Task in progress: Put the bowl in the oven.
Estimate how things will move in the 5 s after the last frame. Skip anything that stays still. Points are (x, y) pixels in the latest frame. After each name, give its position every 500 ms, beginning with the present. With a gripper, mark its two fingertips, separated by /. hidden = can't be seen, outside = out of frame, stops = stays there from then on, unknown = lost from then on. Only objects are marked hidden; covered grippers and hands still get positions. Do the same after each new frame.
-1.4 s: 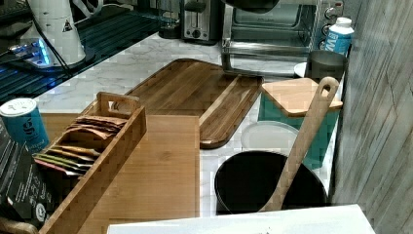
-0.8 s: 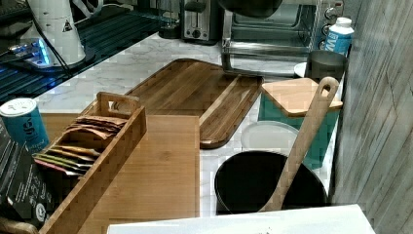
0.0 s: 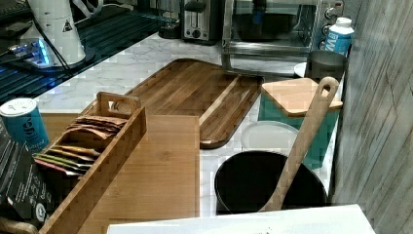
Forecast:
robot gripper: (257, 23)/(259, 19) (258, 19)/(260, 15) (260, 16)/(262, 12) (265, 17)/(267, 13) (273, 22)/(276, 18) (280, 25)/(283, 22) (284, 25)/(287, 22) stops

